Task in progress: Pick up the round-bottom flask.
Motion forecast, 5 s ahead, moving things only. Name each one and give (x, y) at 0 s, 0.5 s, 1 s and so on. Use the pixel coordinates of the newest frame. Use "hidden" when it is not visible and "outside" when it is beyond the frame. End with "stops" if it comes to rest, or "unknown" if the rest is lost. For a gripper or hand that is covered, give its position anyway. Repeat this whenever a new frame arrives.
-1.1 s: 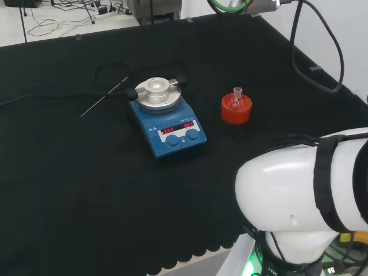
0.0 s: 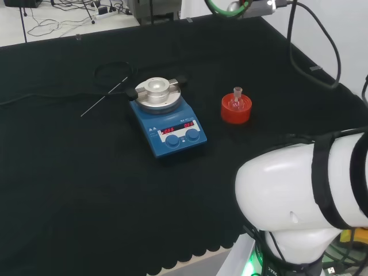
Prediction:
robot's hand: outside outside (237, 14) (239, 32) (239, 41) (236, 57) (231, 70) (241, 82) (237, 84) (241, 87) (239, 87)

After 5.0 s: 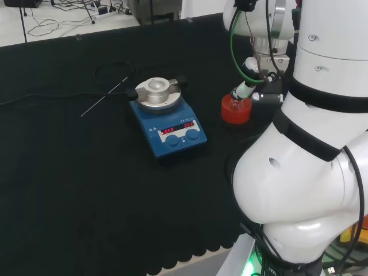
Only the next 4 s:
clear round-bottom flask: (236, 101) (236, 101) (236, 101) (236, 101) (236, 101) (236, 101) (237, 101) (236, 98) (232, 90)

